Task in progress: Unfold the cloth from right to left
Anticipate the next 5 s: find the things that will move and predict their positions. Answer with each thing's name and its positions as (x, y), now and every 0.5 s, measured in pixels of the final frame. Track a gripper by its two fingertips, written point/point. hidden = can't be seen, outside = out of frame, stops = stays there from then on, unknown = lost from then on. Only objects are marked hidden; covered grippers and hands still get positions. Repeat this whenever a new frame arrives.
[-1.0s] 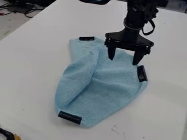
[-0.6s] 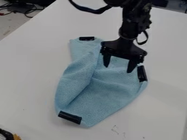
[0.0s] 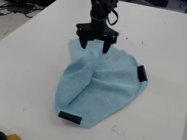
light blue cloth with black tape: (97, 82) (97, 82) (97, 82) (96, 82) (94, 82) (87, 82) (79, 86) (75, 89) (76, 89) (76, 89) (79, 89)
black robot gripper: (84, 49)/(104, 53) (77, 51)/(96, 55) (76, 59)/(91, 63) (77, 56)/(85, 59) (67, 55)/(71, 57) (42, 60)/(47, 61) (25, 80)/(30, 81) (19, 87)/(27, 86) (13, 81)/(28, 81) (7, 76)/(30, 76) (9, 65)/(37, 67)

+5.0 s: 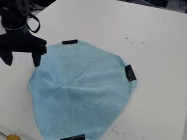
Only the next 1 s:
light blue cloth with black tape: (79, 89) (81, 89) (84, 91)
black robot gripper: (9, 65)/(37, 67) (16, 67)/(42, 67) (24, 55)/(51, 56)

